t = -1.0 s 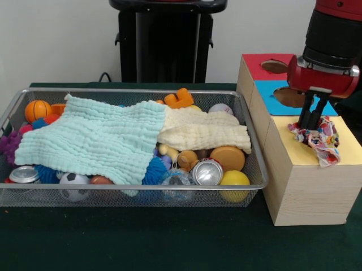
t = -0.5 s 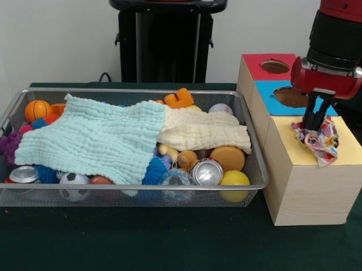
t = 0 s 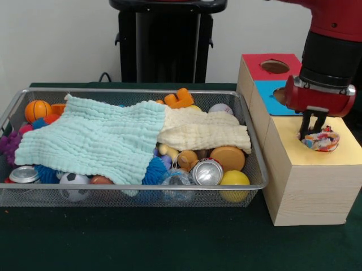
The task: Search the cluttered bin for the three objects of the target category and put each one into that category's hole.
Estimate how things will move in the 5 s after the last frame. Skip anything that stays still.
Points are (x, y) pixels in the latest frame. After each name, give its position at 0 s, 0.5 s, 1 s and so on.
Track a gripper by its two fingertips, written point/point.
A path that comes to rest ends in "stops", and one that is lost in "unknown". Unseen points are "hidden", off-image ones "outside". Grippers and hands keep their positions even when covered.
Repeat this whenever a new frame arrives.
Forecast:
gripper: (301, 149)/(301, 149) (297, 162)/(297, 162) (304, 135)/(304, 135) (316, 100)/(316, 100) (301, 105)/(301, 105) (264, 109)/(264, 109) (216, 108)/(216, 108) (214, 114)/(191, 108) (216, 122)/(192, 116) (210, 142)/(187, 136) (194, 157)/(171, 151)

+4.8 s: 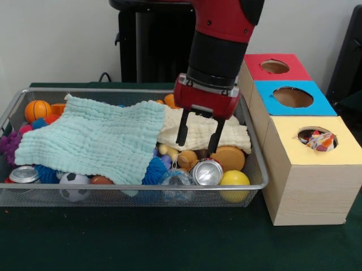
crushed red soda can: (207, 173) (207, 173) (207, 175) (206, 186) (207, 180) (207, 174) (208, 161) (206, 162) (201, 165) (199, 165) (204, 168)
crushed clear plastic bottle: (178, 185) (178, 185) (174, 187) (173, 188) (175, 186) (179, 181) (186, 174) (185, 178) (180, 185) stops
yellow smiley ball: (234, 186) (234, 186) (234, 186) (234, 186) (235, 182) (236, 177) (238, 167) (236, 176) (232, 186) stops
gripper: (205, 150)/(182, 144) (184, 162)/(162, 156) (183, 175)/(161, 169) (183, 184)/(161, 179) (184, 191)/(161, 186) (186, 192)/(164, 187) (201, 181)/(180, 176) (216, 172)/(195, 167) (211, 163)/(190, 156) (203, 164)/(183, 156) (198, 174)/(177, 165)

